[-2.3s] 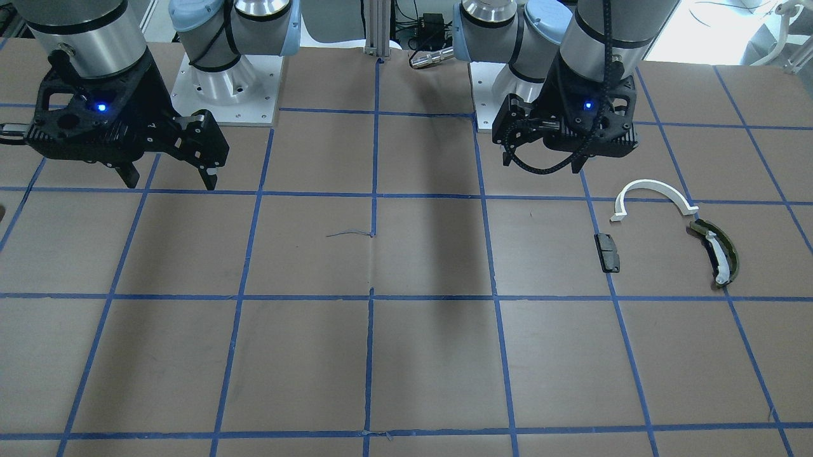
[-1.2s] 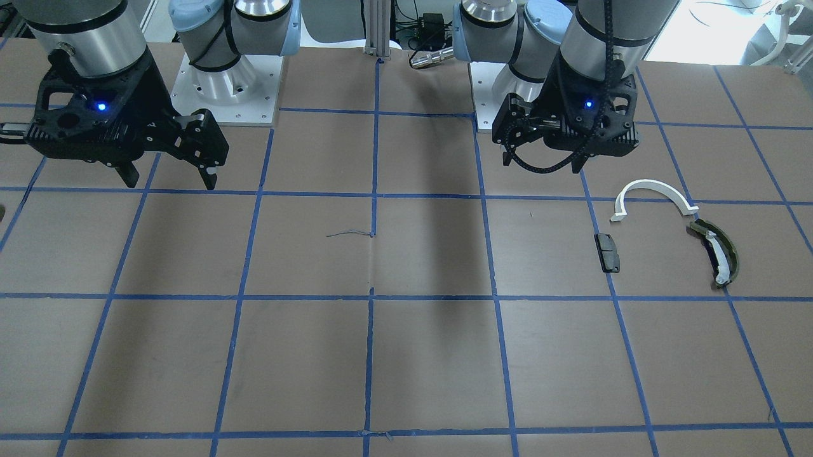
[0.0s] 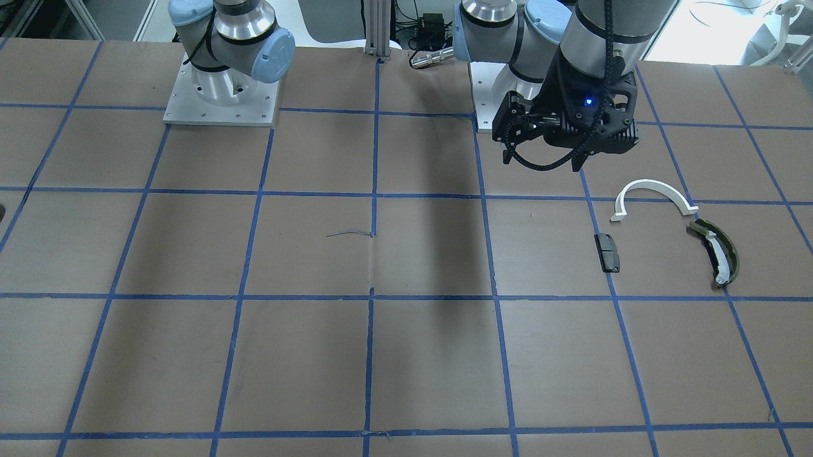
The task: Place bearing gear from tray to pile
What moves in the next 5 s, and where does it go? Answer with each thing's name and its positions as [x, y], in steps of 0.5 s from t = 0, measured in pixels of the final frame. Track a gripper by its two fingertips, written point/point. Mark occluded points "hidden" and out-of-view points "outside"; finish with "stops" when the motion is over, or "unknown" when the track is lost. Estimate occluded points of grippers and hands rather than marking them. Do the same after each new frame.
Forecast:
robot's right gripper: outside outside outside outside outside outside outside outside outside outside [125, 293]/[110, 302]

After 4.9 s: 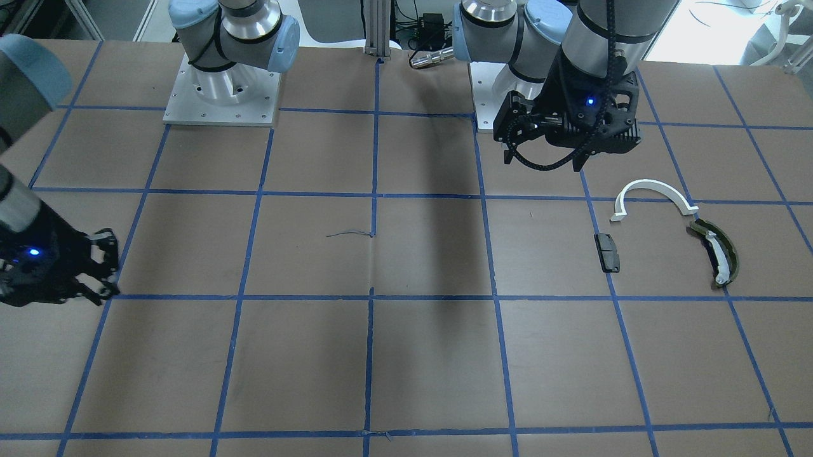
robot's left gripper: [571, 168]/[508, 161] [571, 168]/[508, 161] [571, 168]/[508, 161] [571, 168]/[508, 161] [571, 168]/[508, 161] [569, 172]/[507, 165] [478, 219]/[424, 208] [387, 267]/[339, 263] [399, 297]/[353, 296] [399, 313]/[358, 312] [389, 314]/[374, 313]
robot's right gripper: [106, 290]/[91, 299] [236, 312]/[222, 318] [331, 327]/[318, 331] [376, 311]/[364, 314] [358, 313]/[323, 321] [245, 305]/[187, 318] [67, 300]/outside outside outside outside outside

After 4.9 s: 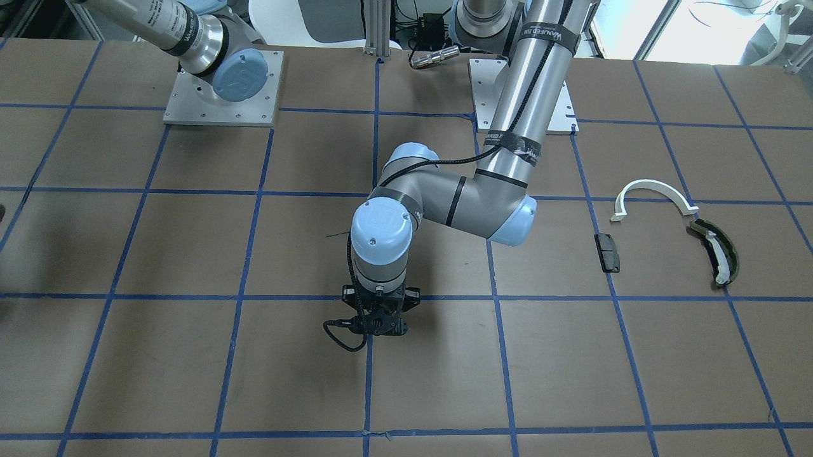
robot's left gripper: [389, 314]/[374, 313] [400, 316]/[388, 315] [532, 324]/[519, 320] [657, 297]/[644, 294] [674, 262]/[663, 260] [661, 244]/[651, 242] [669, 250]/[649, 248] [699, 271]/[660, 266] [668, 295]/[627, 286] [636, 312]/[592, 306] [590, 319]/[542, 314]
robot's right gripper: outside outside outside outside outside outside [89, 208]/[74, 208] [224, 213]/[209, 211] [336, 244]/[322, 245] [370, 274]/[357, 276] [396, 274]/[360, 282]

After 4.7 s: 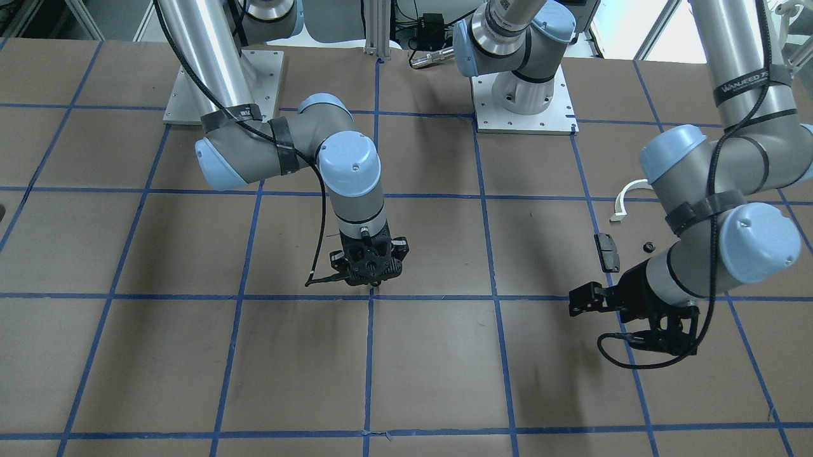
robot's left gripper: [619, 317]/[573, 311] [573, 316]/[525, 313] [485, 289]/[435, 291] [413, 267]/[366, 273] [409, 264]/[365, 270] [403, 277]/[361, 283] [395, 284]/[369, 288] [394, 288]/[380, 290] [484, 305]/[469, 305] [607, 299]/[593, 296] [651, 267]/[638, 263]
robot's right gripper: [381, 277]/[366, 280] [392, 272]/[347, 281] [306, 212]/[242, 215] [270, 172]/[204, 172] [243, 176]/[175, 177] [226, 163]/[157, 162] [233, 161]/[166, 160] [224, 160]/[155, 158] stops

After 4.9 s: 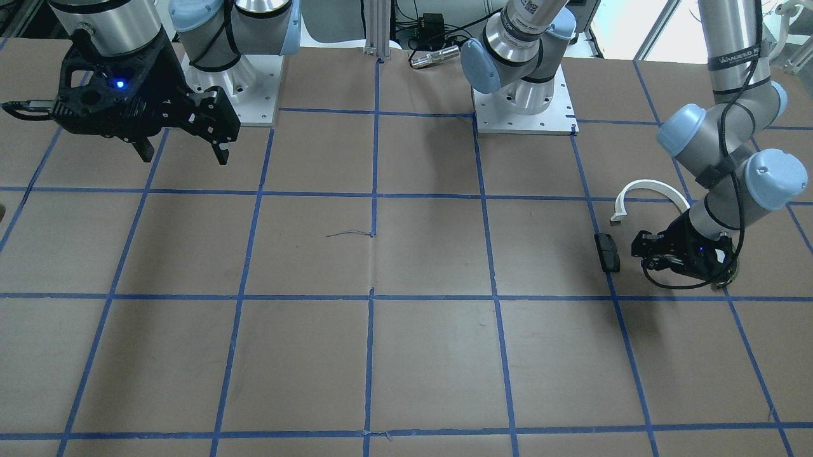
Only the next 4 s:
robot's left gripper: [650, 270]/[637, 266] [648, 254]/[635, 251] [645, 252]/[633, 248] [663, 254]/[630, 246] [675, 272]/[627, 262] [627, 257]/[574, 254] [592, 204]/[533, 205] [581, 190]/[519, 189] [575, 175]/[513, 170]

